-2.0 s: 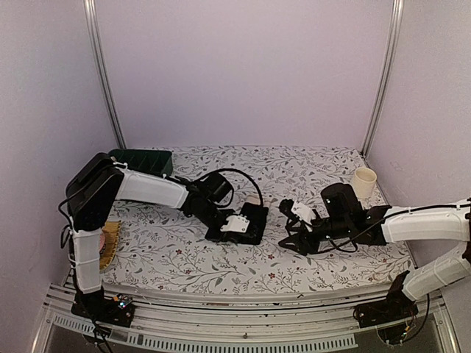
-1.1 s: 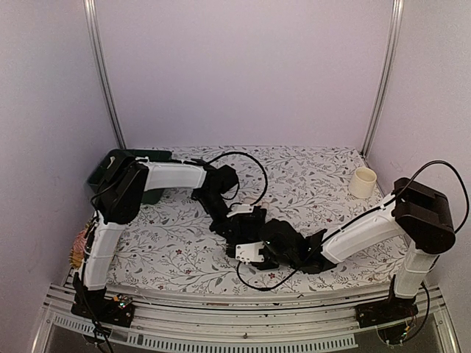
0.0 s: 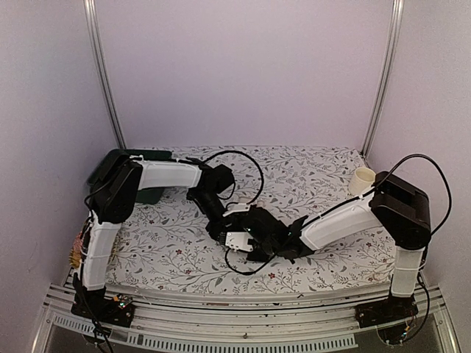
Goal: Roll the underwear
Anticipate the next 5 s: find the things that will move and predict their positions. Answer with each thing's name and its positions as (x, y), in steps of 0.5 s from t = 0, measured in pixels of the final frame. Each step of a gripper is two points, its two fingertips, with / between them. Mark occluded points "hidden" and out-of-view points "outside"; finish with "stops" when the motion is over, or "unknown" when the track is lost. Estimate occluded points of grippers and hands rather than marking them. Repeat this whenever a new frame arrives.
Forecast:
black underwear: (250, 224) (247, 224) (248, 224) (251, 231) stops
robot's left gripper: (237, 238)/(234, 248) (214, 211)/(210, 229) (222, 229)/(216, 251) (234, 233)/(228, 254) (242, 235)/(238, 252) (241, 244)/(241, 246) (243, 248)/(242, 250) (243, 246)/(243, 248) stops
robot's right gripper: (246, 242)/(246, 241) (247, 243)/(247, 242) (248, 241)/(249, 240) (250, 246)/(250, 246) (250, 246)/(250, 246) (250, 247)/(252, 244) (270, 232)/(286, 207) (289, 226)/(309, 198) (246, 259)/(257, 227) (244, 258)/(248, 237) (253, 249)/(255, 238)

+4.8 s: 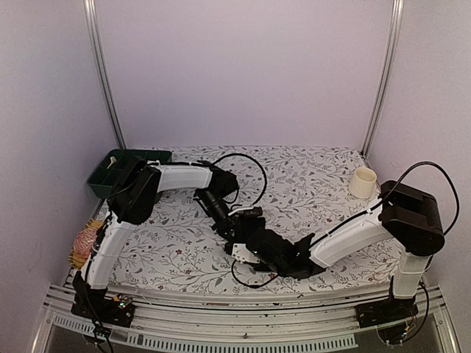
black underwear: (252, 232) (250, 232) (248, 232) (245, 233) (244, 236) (244, 237) (251, 237) (252, 236) (249, 234) (247, 235) (243, 239)
robot's left gripper: (240, 246)/(239, 246) (239, 244)/(238, 246) (229, 227)/(225, 241) (216, 231)/(210, 253) (229, 232)/(224, 254) (233, 240)/(230, 249) (239, 245)/(238, 247) (243, 243)/(243, 245) (241, 244)/(240, 245) (237, 246)/(237, 247) (231, 240)/(227, 248)
robot's right gripper: (254, 251)/(256, 238) (252, 246)/(253, 243) (249, 246)/(249, 244) (245, 247)/(246, 245) (244, 249)/(245, 247) (245, 250)/(245, 249) (260, 252)/(265, 244) (274, 264)/(280, 246) (257, 254)/(261, 235) (252, 248)/(253, 239) (247, 248)/(248, 244)

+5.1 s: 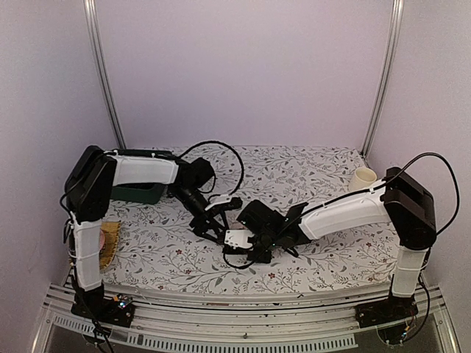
robot's left gripper: (227, 231)/(222, 243) (206, 227)/(202, 247) (220, 241)/(214, 261) (229, 241)/(224, 259) (234, 248)/(233, 250) (237, 250)/(237, 253) (239, 247)/(239, 248) (238, 247)/(238, 248) (235, 244)/(233, 249) (231, 226)/(229, 240) (235, 234)/(230, 246)
robot's right gripper: (246, 252)/(247, 248) (239, 255)/(240, 252) (240, 253)/(241, 251) (241, 252)/(242, 251) (244, 253)/(246, 250) (271, 259)/(277, 244) (263, 265)/(269, 246) (246, 253)/(248, 239) (245, 248)/(246, 244) stops

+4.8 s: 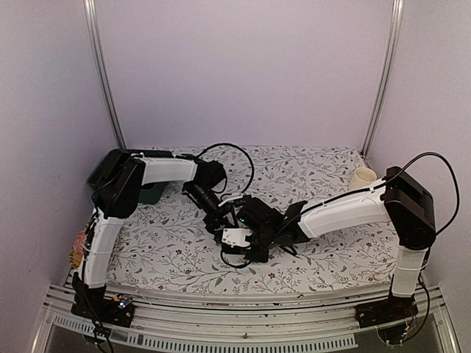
black underwear: (240, 245) (239, 245) (239, 245) (235, 238) (213, 197) (184, 177) (149, 173) (114, 169) (102, 169) (101, 172) (101, 173)
robot's left gripper: (236, 230)/(232, 241) (237, 242)/(230, 251) (233, 243)/(230, 249) (232, 246)/(232, 247) (222, 219)/(222, 221) (135, 148)/(136, 148) (104, 164)/(106, 165) (98, 165)/(100, 166) (98, 173)/(100, 174) (96, 176)/(98, 176) (95, 179)/(98, 179)
robot's right gripper: (243, 251)/(244, 248) (242, 248)/(242, 245) (241, 249)/(241, 246) (242, 255)/(245, 242) (265, 225)/(282, 200) (262, 228)/(285, 210) (268, 235)/(292, 220) (270, 240)/(294, 225) stops

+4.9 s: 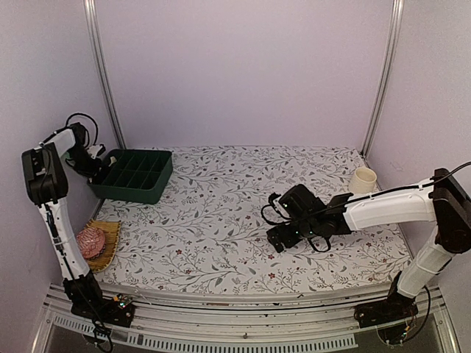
black underwear: (101, 173) (101, 178) (101, 178) (101, 180) (101, 180) (102, 181) (102, 181) (107, 183) (119, 186) (125, 188) hidden
green divided organizer box: (131, 176) (131, 176) (132, 176) (132, 176) (132, 176) (132, 176) (132, 176) (136, 176) (148, 177) (156, 177) (156, 177)
robot's left gripper: (95, 178)/(97, 179) (100, 186)/(102, 187) (99, 185)/(105, 187) (97, 183)/(105, 185) (91, 164)/(103, 167) (110, 154)/(128, 164) (146, 183)/(161, 196) (161, 186)/(175, 200) (191, 188)/(201, 206) (172, 135)/(190, 157) (139, 171)/(161, 187)
robot's right gripper: (269, 240)/(293, 224) (269, 240)/(293, 224) (268, 240)/(293, 224) (268, 241)/(292, 225) (268, 241)/(291, 225) (274, 235)/(299, 219) (274, 235)/(299, 220) (274, 235)/(299, 219) (274, 234)/(300, 219) (283, 225)/(310, 211) (306, 184)/(337, 180)

